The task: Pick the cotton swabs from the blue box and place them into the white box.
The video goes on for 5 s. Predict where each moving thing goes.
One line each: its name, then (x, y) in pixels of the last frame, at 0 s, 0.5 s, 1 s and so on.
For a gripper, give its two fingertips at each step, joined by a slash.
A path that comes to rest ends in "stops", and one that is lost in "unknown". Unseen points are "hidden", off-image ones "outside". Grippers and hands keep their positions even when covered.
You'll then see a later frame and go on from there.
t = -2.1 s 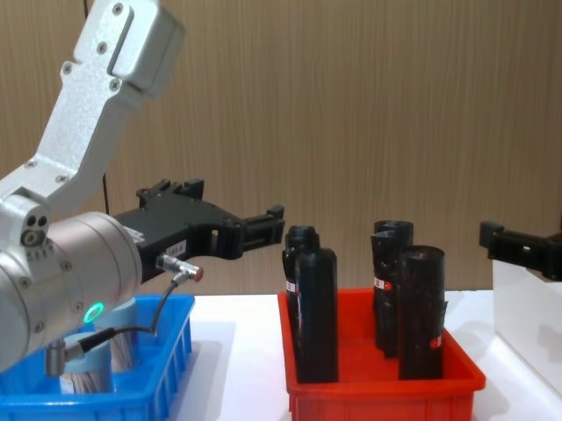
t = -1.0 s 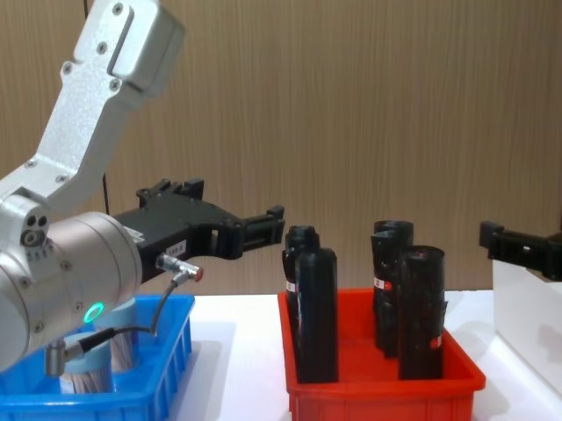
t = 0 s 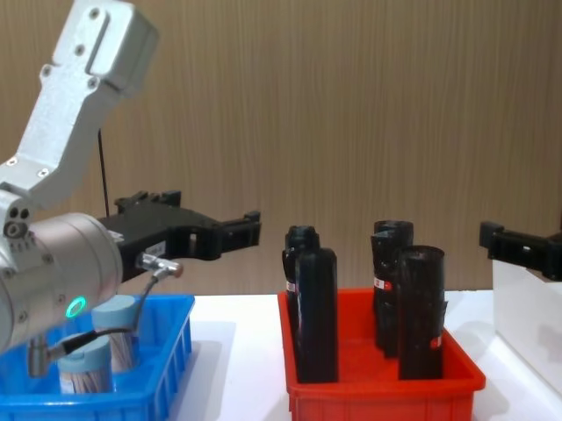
cotton swab jar with light blue lid: (86, 374) (86, 374) (86, 374) (86, 374) (86, 374) (86, 374) (86, 374) (86, 374) (88, 371) (91, 366) (113, 311)
left gripper: (176, 202)/(256, 228) (125, 228)/(207, 246) (74, 253)/(159, 264) (55, 277)/(139, 286) (37, 300)/(119, 307) (24, 323)/(104, 328) (35, 339)/(111, 345) (45, 346)/(114, 350) (55, 347)/(115, 350) (65, 344)/(114, 346) (89, 284)/(137, 289)

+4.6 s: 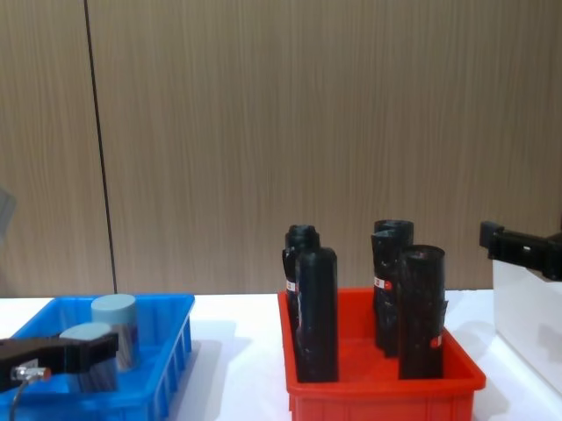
cotton swab jar with light blue lid: (91, 365) (119, 298) (175, 236) (253, 183) (315, 164) (343, 156) (351, 154) stops
left gripper: (67, 343)/(114, 345) (94, 270)/(142, 275) (153, 203)/(198, 210) (234, 147)/(275, 152) (297, 127)/(337, 129) (325, 119)/(365, 120) (334, 117)/(374, 116) stops
right gripper: (485, 235)/(560, 224) (485, 235)/(560, 224) (485, 235)/(560, 224) (485, 235)/(560, 224) (485, 235)/(560, 224) (485, 235)/(560, 224) (471, 240)/(548, 224) (442, 229)/(514, 212) (409, 213)/(475, 197) (380, 204)/(444, 189) (350, 196)/(413, 180)

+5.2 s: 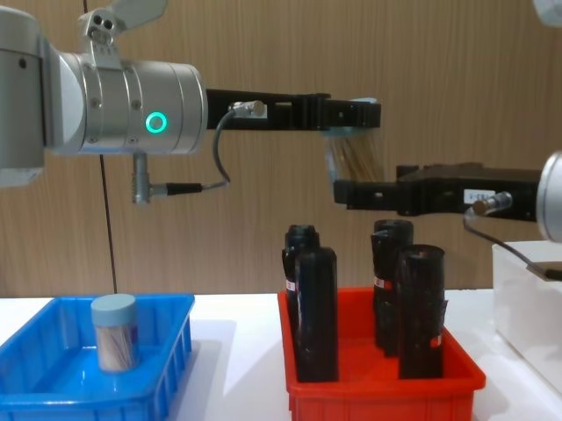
cotton swab jar with light blue lid: (354, 153) (353, 153) (350, 152) (347, 148) (348, 145) (380, 152) (430, 164) (470, 175) hidden hidden hidden
left gripper: (337, 116)/(377, 115) (337, 116)/(377, 115) (337, 115)/(376, 114) (330, 115)/(381, 115) (322, 115)/(385, 115) stops
right gripper: (338, 192)/(400, 176) (326, 189)/(385, 174) (322, 184)/(368, 172) (321, 177)/(358, 166) (322, 173)/(358, 163) (354, 179)/(392, 169) (405, 192)/(446, 181) (446, 202)/(489, 190) outside outside outside

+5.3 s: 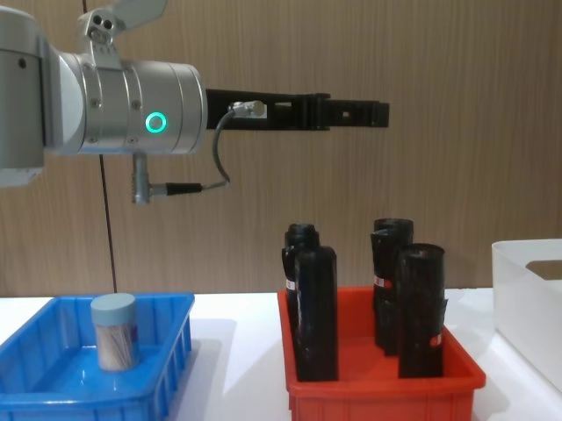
left gripper: (319, 115)/(385, 115) (319, 115)/(385, 115) (319, 115)/(385, 115) (311, 122)/(379, 125) (282, 147)/(352, 159) (243, 175)/(316, 197) (211, 188)/(289, 218) (199, 191)/(280, 223) stops
right gripper: outside outside outside outside outside (521, 227)/(560, 215) (492, 234)/(560, 222) (485, 235)/(560, 224) (484, 242)/(560, 229) (476, 274)/(550, 260) (458, 297)/(525, 283)

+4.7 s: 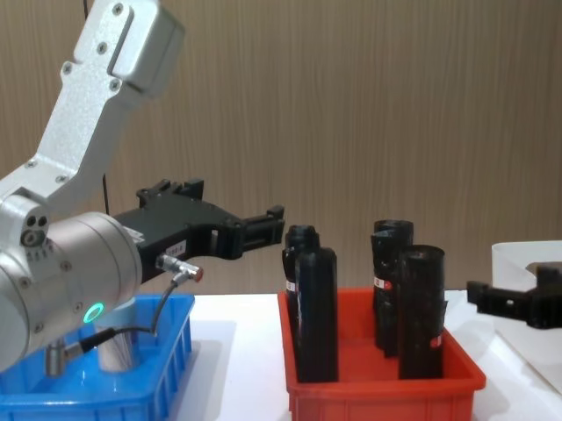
black garbage bag roll: (421, 321) (421, 321) (419, 321) (414, 321) (410, 322) (411, 311) (432, 253) (480, 182) (532, 152) hidden hidden
right gripper: (472, 293)/(542, 278) (450, 299)/(515, 287) (427, 296)/(487, 282) (403, 294)/(457, 282) (389, 297)/(427, 284) (388, 285)/(423, 273) (405, 221)/(443, 212) (455, 147)/(495, 140) (506, 118)/(549, 112) outside outside

